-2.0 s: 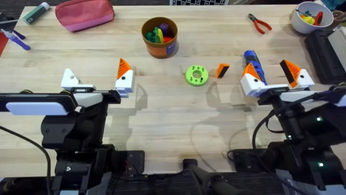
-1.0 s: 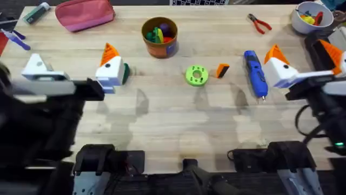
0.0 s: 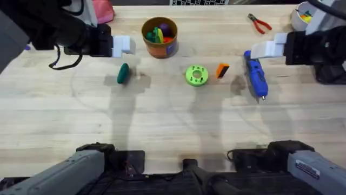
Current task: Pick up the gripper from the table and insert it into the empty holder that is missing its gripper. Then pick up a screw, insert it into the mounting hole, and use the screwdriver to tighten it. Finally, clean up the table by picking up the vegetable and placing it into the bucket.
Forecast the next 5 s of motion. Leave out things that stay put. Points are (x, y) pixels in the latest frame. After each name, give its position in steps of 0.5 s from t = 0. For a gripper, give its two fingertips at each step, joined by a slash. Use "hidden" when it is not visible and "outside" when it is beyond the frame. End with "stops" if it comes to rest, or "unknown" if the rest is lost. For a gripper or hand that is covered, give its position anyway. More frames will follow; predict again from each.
green toy cucumber: (123, 74) (123, 74) (123, 74) (116, 74) (97, 74) (82, 73) (78, 73) (81, 74) stops
left gripper: (78, 49)/(131, 50) (92, 58)/(133, 66) (102, 63)/(134, 76) (102, 63)/(133, 77) (94, 57)/(126, 70) (71, 45)/(115, 55) (48, 43)/(107, 49) (46, 57)/(116, 60) (46, 60)/(118, 63) (46, 55)/(119, 58) (46, 41)/(120, 46)

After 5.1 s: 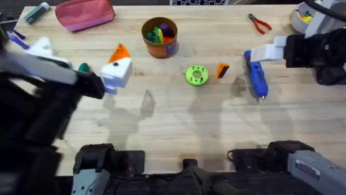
left gripper: (46, 37)/(121, 43) (92, 43)/(152, 64) (118, 55)/(169, 92) (135, 69)/(176, 108) (145, 80)/(179, 119) (147, 82)/(179, 123) stops
right gripper: (255, 57)/(300, 61) (255, 57)/(300, 61) (255, 57)/(300, 61) (255, 57)/(300, 61) (255, 57)/(300, 61) (255, 57)/(300, 61) (255, 57)/(300, 61) (255, 57)/(300, 61) (253, 58)/(296, 61) (245, 58)/(282, 63) (233, 63)/(267, 66)

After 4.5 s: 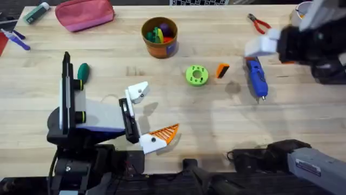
orange gripper finger part: (222, 70) (222, 70) (222, 70) (222, 70) (222, 70) (222, 70) (222, 70) (224, 66) (226, 49) (217, 33) (180, 46)
right gripper: (245, 58)/(282, 63) (233, 63)/(267, 66) (222, 67)/(251, 69) (213, 70)/(238, 71) (215, 70)/(234, 70) (216, 71)/(230, 71) (219, 70)/(229, 71) (222, 66)/(229, 67) (225, 50)/(231, 53) (219, 34)/(222, 40) (187, 52)/(189, 55)

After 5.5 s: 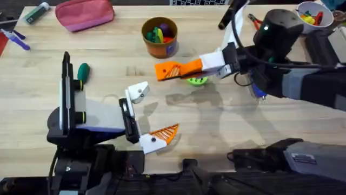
orange gripper finger part: (171, 71) (170, 89) (165, 95) (164, 95) (162, 94) (160, 94) (160, 95) (158, 97) (156, 97) stops
right gripper: (180, 72)/(182, 76) (179, 88)/(181, 93) (174, 93)/(176, 98) (172, 95)/(175, 99) (171, 94)/(173, 99) (169, 93)/(171, 98) (169, 94)/(171, 98) (167, 96)/(169, 100) (165, 96)/(167, 101) stops

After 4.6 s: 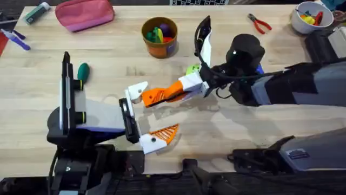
orange gripper finger part: (155, 97) (155, 95) (152, 93) (148, 93) (146, 93) (144, 93) (143, 92) (145, 92) stops
left gripper: (147, 82)/(179, 123) (147, 82)/(179, 123) (147, 82)/(179, 123) (147, 81)/(179, 123) (147, 81)/(179, 123) (146, 81)/(178, 122) (145, 81)/(178, 121) (146, 81)/(179, 122) (147, 81)/(179, 123) (159, 87)/(179, 123) (167, 91)/(179, 123)
right gripper: (164, 96)/(167, 101) (164, 94)/(166, 99) (161, 93)/(163, 97) (157, 92)/(160, 97) (155, 92)/(158, 97) (153, 92)/(156, 97) (152, 91)/(155, 96) (152, 89)/(157, 96) (151, 87)/(158, 96) (151, 83)/(161, 95) (168, 67)/(177, 81)

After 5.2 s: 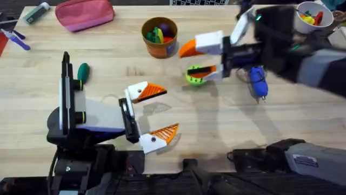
small black screw: (201, 79) (201, 79) (201, 79) (201, 79) (201, 79) (201, 79) (201, 79) (201, 79) (200, 80) (200, 74) (197, 59)
right gripper: (180, 57)/(188, 73) (199, 61)/(222, 61) (200, 71)/(226, 63) (195, 80)/(217, 70) (195, 83)/(213, 75) (194, 83)/(209, 77) (196, 83)/(206, 78) (197, 82)/(203, 80) (197, 81)/(201, 81) (198, 75)/(201, 75) (195, 58)/(198, 58)

